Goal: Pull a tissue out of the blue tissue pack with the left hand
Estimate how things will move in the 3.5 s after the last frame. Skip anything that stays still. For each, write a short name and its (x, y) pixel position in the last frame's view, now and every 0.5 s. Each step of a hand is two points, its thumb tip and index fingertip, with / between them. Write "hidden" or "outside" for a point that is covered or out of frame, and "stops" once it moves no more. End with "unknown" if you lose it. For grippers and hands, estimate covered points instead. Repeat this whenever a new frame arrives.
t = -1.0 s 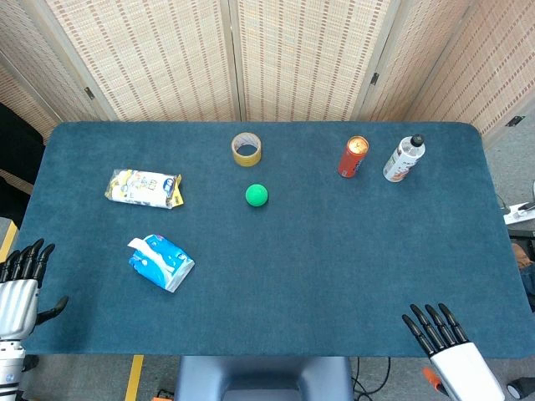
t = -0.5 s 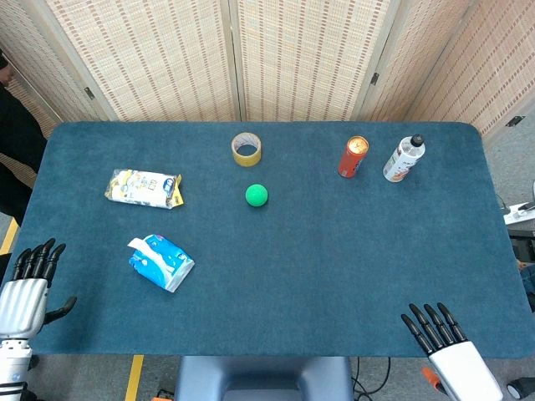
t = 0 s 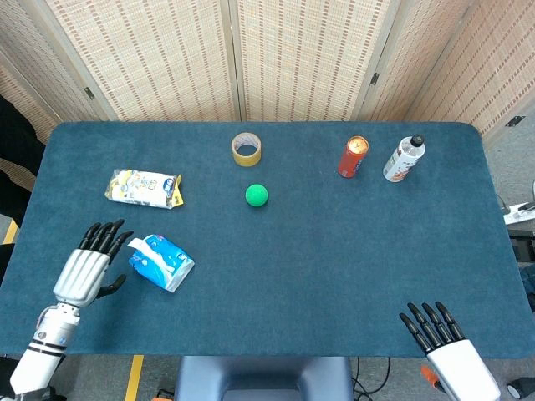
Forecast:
white tissue: (149, 253) (149, 253) (150, 254) (154, 258) (140, 234) (103, 238) (109, 265) (125, 272)
left robot hand: (125, 276)/(132, 232) (150, 263)/(160, 237) (150, 258)/(158, 238) (144, 250)/(150, 237) (122, 222)/(126, 206) (79, 231)/(80, 216) (78, 277)/(77, 240) (78, 297)/(70, 247)

